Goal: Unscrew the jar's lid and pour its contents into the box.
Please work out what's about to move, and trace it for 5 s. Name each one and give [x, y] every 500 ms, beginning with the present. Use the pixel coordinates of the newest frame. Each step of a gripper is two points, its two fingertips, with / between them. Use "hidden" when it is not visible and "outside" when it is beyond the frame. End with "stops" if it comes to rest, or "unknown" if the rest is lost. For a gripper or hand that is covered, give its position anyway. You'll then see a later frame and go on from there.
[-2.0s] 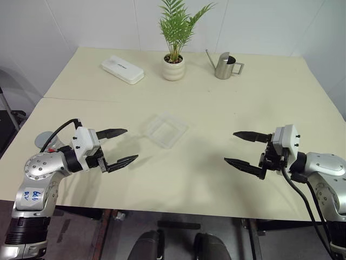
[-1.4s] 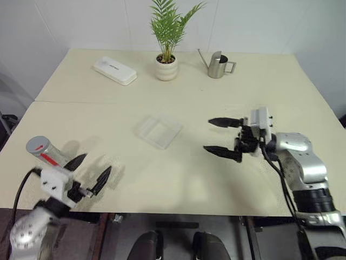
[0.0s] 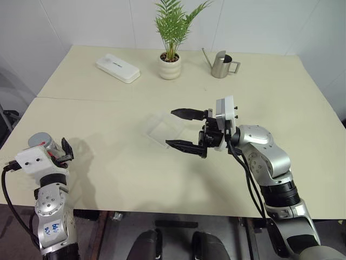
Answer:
silver jar with red stripe: [52, 152] [72, 126] [155, 133] [165, 137] [168, 139] [171, 145] [161, 138] [160, 136] [159, 134] [156, 132] [159, 134]
gray lid with red arrow: [40, 141] [63, 113] [152, 119] [164, 123] [166, 124] [170, 130] [159, 122] [158, 120] [157, 118] [154, 117] [157, 119]
left gripper: [37, 146]/[63, 138] [58, 120]/[80, 115] [155, 119]/[164, 131] [163, 125]/[171, 140] [168, 127]/[176, 141] [173, 133]/[179, 150] [166, 126]/[172, 140] [164, 124]/[171, 138] [163, 121]/[170, 135] [161, 120]/[168, 134] [162, 122]/[169, 136]
right gripper: [171, 112]/[165, 141] [175, 110]/[167, 136] [173, 103]/[161, 127] [159, 107]/[146, 132] [158, 112]/[151, 129] [168, 119]/[165, 148] [168, 114]/[171, 143] [163, 107]/[161, 135] [157, 101]/[152, 127] [190, 92]/[185, 114] [146, 102]/[139, 128]

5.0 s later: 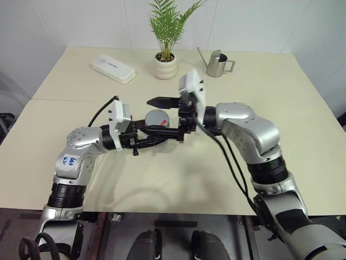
silver jar with red stripe: [159, 134] [159, 133] [158, 134] [158, 134] [158, 134] [157, 134] [156, 135] [156, 135] [155, 135] [152, 133] [148, 125]
gray lid with red arrow: [157, 119] [157, 118] [156, 120] [156, 120] [156, 120] [155, 120] [154, 120] [154, 120] [171, 120] [215, 120] [229, 140]
left gripper: [162, 122]/[169, 136] [162, 121]/[170, 135] [162, 122]/[169, 136] [162, 122]/[169, 136] [161, 122]/[169, 137] [161, 122]/[168, 136] [160, 122]/[168, 136] [159, 123]/[167, 137] [158, 123]/[166, 137] [154, 123]/[163, 136] [151, 115]/[159, 127]
right gripper: [146, 102]/[139, 128] [148, 102]/[141, 128] [181, 91]/[174, 115] [163, 97]/[158, 122] [149, 99]/[143, 126] [169, 95]/[162, 119] [166, 99]/[160, 124] [148, 106]/[143, 133] [167, 110]/[161, 127] [215, 110]/[205, 122] [230, 124]/[217, 135]

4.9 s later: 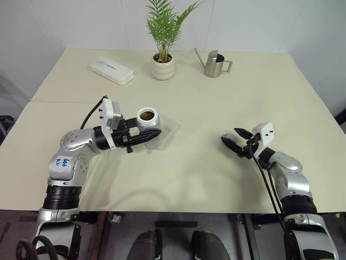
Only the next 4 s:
silver jar with red stripe: [150, 129] [139, 108] [129, 92] [148, 90] [145, 88] [109, 81] [81, 103] [72, 110] [70, 112]
small brown pellet: hidden hidden hidden hidden [152, 133] [150, 134] [148, 134] [146, 135] [144, 135]
left gripper: [153, 119]/[162, 131] [142, 100]/[150, 111] [128, 80]/[141, 93] [152, 88]/[161, 91] [150, 87]/[156, 86] [107, 80]/[115, 71] [73, 101]/[88, 96] [62, 111]/[82, 109] [45, 137]/[75, 135]
right gripper: [234, 128]/[221, 137] [215, 106]/[204, 125] [196, 121]/[188, 144] [193, 119]/[184, 141] [191, 118]/[182, 140] [191, 119]/[183, 141] stops

